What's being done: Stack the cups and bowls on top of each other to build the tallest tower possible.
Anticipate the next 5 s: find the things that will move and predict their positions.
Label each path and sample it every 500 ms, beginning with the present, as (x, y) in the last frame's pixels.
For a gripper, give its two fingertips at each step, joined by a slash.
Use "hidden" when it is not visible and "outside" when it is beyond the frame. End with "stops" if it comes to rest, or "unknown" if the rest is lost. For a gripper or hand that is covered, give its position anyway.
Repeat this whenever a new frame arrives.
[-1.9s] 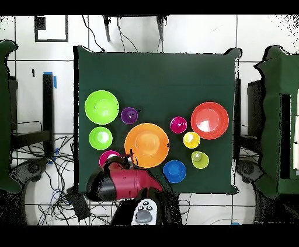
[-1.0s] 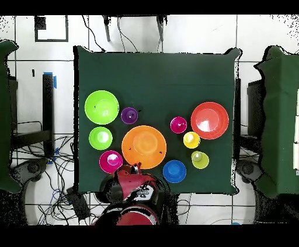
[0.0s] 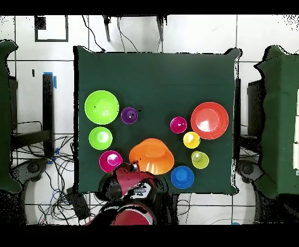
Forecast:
large orange bowl: (151, 157) (151, 150) (153, 147) (153, 151) (149, 150) (147, 141) (148, 124) (153, 104) (159, 93) (163, 89) (161, 84)
gripper: (133, 163)/(134, 163) (133, 159)/(134, 158) (135, 155)/(135, 155) (133, 159)/(133, 159) (128, 165)/(128, 165) (125, 150)/(125, 150) (126, 131)/(126, 131) (130, 110)/(130, 110) (137, 99)/(137, 99) (143, 96)/(143, 96) (140, 92)/(140, 92)

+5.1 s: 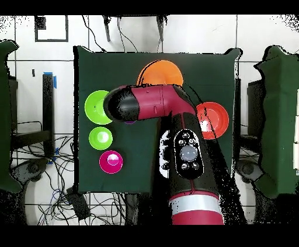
large orange bowl: (160, 82) (162, 70) (162, 63) (148, 62) stops
gripper: (140, 89)/(140, 89) (141, 78)/(141, 78) (138, 71)/(145, 69) (139, 69)/(149, 66) (135, 70)/(145, 66) (136, 86)/(146, 82) (139, 98)/(149, 95) (136, 109)/(146, 106) (133, 113)/(142, 110) (130, 114)/(139, 111) (129, 117)/(137, 114)

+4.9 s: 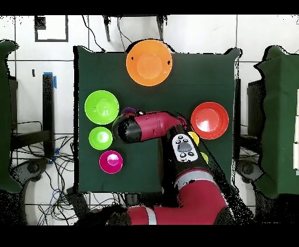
purple cup: (129, 116) (129, 116) (127, 116) (121, 117) (120, 118) hidden (140, 105) (134, 96) (126, 85) (121, 75) (122, 62)
gripper: (129, 116)/(138, 113) (130, 118)/(138, 115) (131, 117)/(135, 115) (128, 112)/(128, 112) (122, 116)/(122, 116) (127, 119)/(127, 119) (147, 107)/(147, 107) (147, 91)/(147, 91) (136, 81)/(136, 81) (132, 70)/(132, 70) (132, 54)/(132, 54)

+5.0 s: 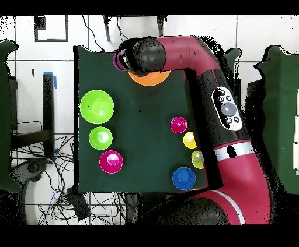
purple cup: (122, 62) (130, 58) (131, 59) (133, 63) (138, 67) (144, 69) (147, 72) (145, 74) (140, 72) (136, 69) (134, 65)
gripper: (132, 55)/(132, 55) (139, 49)/(139, 49) (140, 52)/(140, 52) (140, 56)/(140, 56) (143, 61)/(143, 61) (150, 63)/(150, 63) (154, 66)/(154, 66) (150, 68)/(150, 68) (144, 67)/(144, 67) (140, 62)/(140, 62) (139, 58)/(139, 58)

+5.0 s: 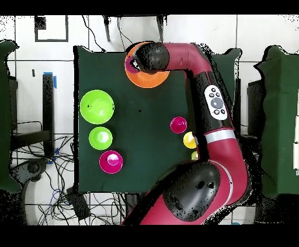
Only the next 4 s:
purple cup: (134, 65) (136, 62) (138, 63) (141, 62) (147, 55) (149, 57) (145, 58) stops
gripper: (139, 57)/(139, 57) (141, 54)/(141, 54) (144, 55)/(144, 55) (146, 56)/(146, 56) (146, 60)/(153, 53) (148, 60)/(155, 53) (148, 60)/(155, 53) (149, 60)/(155, 53) (150, 63)/(156, 56)

